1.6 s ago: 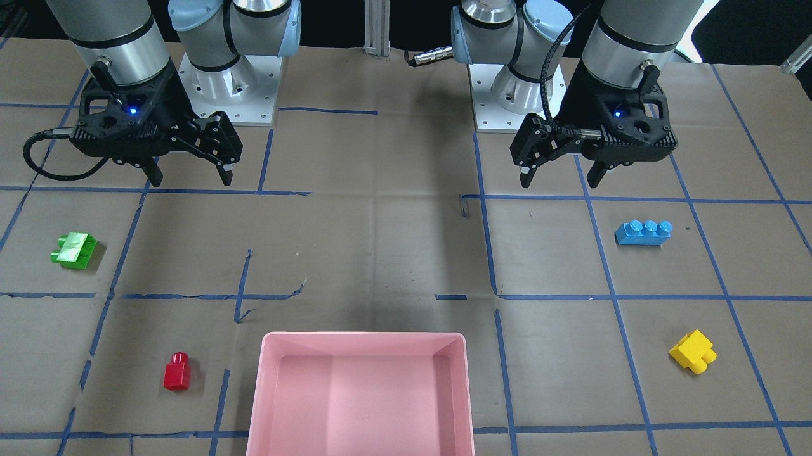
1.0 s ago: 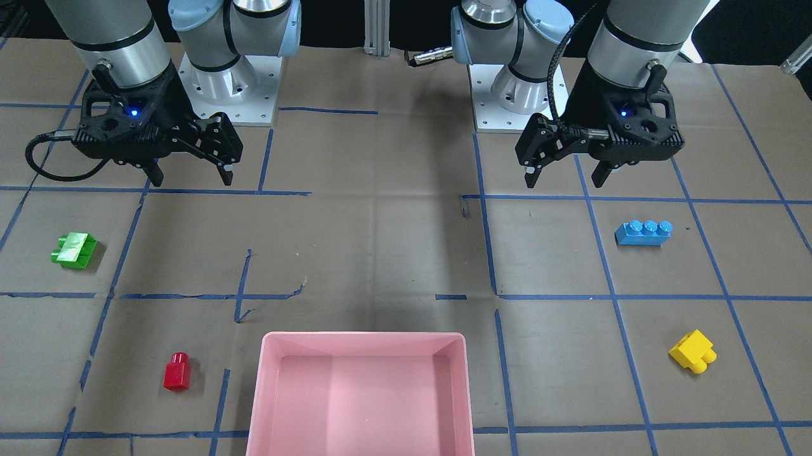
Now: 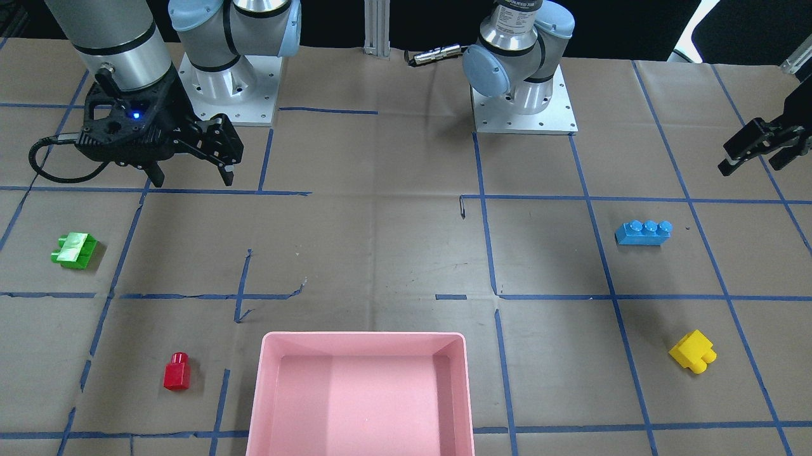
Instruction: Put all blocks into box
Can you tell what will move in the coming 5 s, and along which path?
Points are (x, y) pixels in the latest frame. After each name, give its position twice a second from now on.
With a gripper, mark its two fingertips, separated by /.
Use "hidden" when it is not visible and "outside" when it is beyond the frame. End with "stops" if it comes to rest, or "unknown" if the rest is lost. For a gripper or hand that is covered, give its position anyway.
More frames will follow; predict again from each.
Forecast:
green block: (75, 251) (75, 251) (75, 251) (75, 251) (75, 251) (75, 251) (75, 251) (73, 251) (72, 252) (55, 243) (29, 228)
long blue block: (643, 233) (643, 233) (643, 233) (643, 233) (643, 233) (643, 233) (643, 233) (642, 233) (641, 233) (659, 234) (689, 236)
robot's left gripper: (766, 167)/(718, 166) (747, 173)/(697, 148) (728, 184)/(697, 144) (701, 207)/(682, 168) (676, 232)/(659, 196) (658, 252)/(643, 216) (649, 251)/(634, 217) (647, 248)/(633, 214) (643, 246)/(631, 218) (643, 243)/(637, 230) (678, 246)/(669, 233)
robot's right gripper: (227, 180)/(163, 181) (223, 183)/(158, 184) (161, 185)/(93, 188) (62, 183)/(2, 185) (74, 205)/(24, 202) (73, 240)/(30, 235) (80, 244)/(38, 237) (84, 247)/(42, 241) (88, 246)/(50, 240) (83, 245)/(54, 240) (40, 220)/(7, 215)

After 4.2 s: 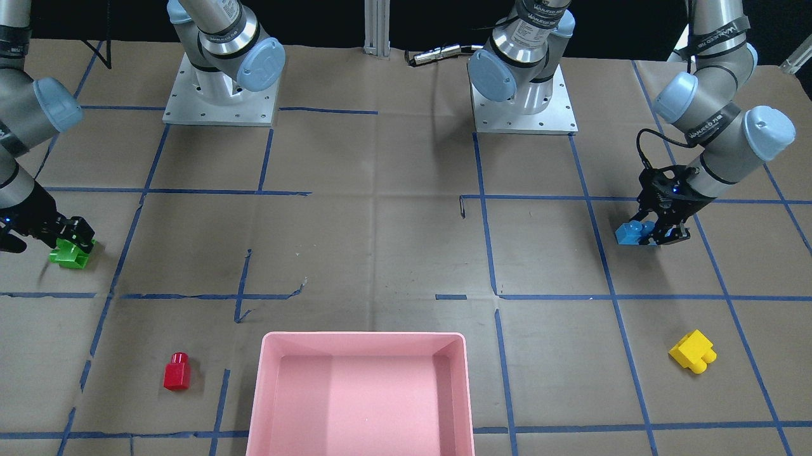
green block: (71, 252) (45, 237) (19, 222) (62, 247) (159, 304) (247, 360) (323, 416) (372, 451) stops
long blue block: (641, 233) (671, 235) (701, 237) (713, 251) (711, 273) (668, 309) (579, 360) (505, 400) (458, 420) (411, 439) (411, 431)
robot's left gripper: (641, 244)/(631, 221) (652, 245)/(646, 232) (696, 247)/(685, 234) (737, 253)/(717, 242) (723, 281)/(702, 275) (663, 344)/(640, 342) (571, 388)/(546, 388) (509, 406)/(486, 406) (447, 414)/(425, 415) (414, 422)/(388, 424) (455, 430)/(392, 436)
robot's right gripper: (86, 246)/(53, 240) (74, 240)/(44, 235) (24, 210)/outside (64, 215)/(20, 211) (199, 294)/(154, 297) (335, 354)/(294, 358) (362, 389)/(315, 397) (349, 393)/(285, 405) (221, 374)/(152, 385) (138, 347)/(67, 355) (166, 351)/(107, 353)

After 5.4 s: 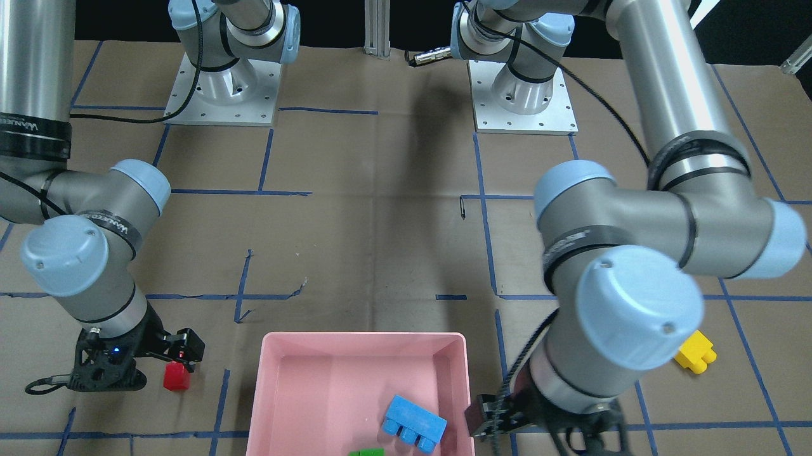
small red block: (178, 372) (178, 372) (170, 358) (163, 343) (155, 328) (242, 363) (348, 450) hidden hidden hidden hidden
yellow block: (693, 351) (693, 351) (693, 351) (693, 351) (693, 351) (693, 351) (693, 351) (694, 350) (695, 350) (720, 355) (759, 364)
robot's left gripper: (572, 421)/(507, 429) (706, 393)/(647, 402) (779, 354)/(719, 344) (776, 338)/(727, 299) (744, 349)/(706, 306) (726, 365)/(688, 326) (716, 369)/(679, 331) (703, 368)/(670, 332) (697, 362)/(674, 337) (724, 365)/(698, 341) (778, 375)/(740, 352)
robot's right gripper: (194, 366)/(139, 366) (207, 371)/(155, 371) (197, 368)/(160, 368) (176, 363)/(156, 362) (163, 324)/(140, 322) (269, 359)/(245, 361) outside (405, 455)/outside (400, 438)/(335, 452) (301, 348)/(228, 359) (237, 196)/(169, 202)

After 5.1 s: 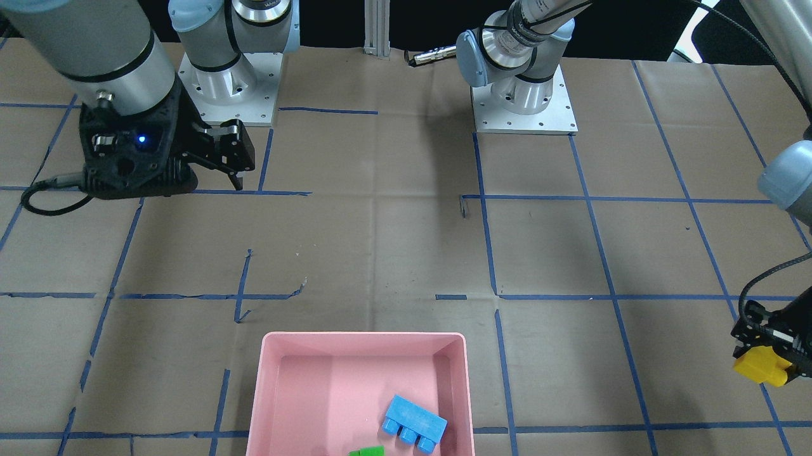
yellow block: (764, 365) (670, 383) (584, 401) (519, 418) (455, 435) (397, 450) stops
robot's left gripper: (776, 377)/(736, 354) (698, 395)/(657, 382) (534, 396)/(494, 395) (432, 422)/(395, 427) (428, 423)/(379, 430) (485, 380)/(422, 383) (566, 288)/(502, 284) (595, 218)/(532, 211) (590, 196)/(529, 189) stops
robot's right gripper: (238, 190)/(172, 195) (248, 174)/(183, 178) (241, 150)/(173, 154) (240, 147)/(172, 151) (238, 158)/(171, 161) (233, 161)/(165, 165) stops

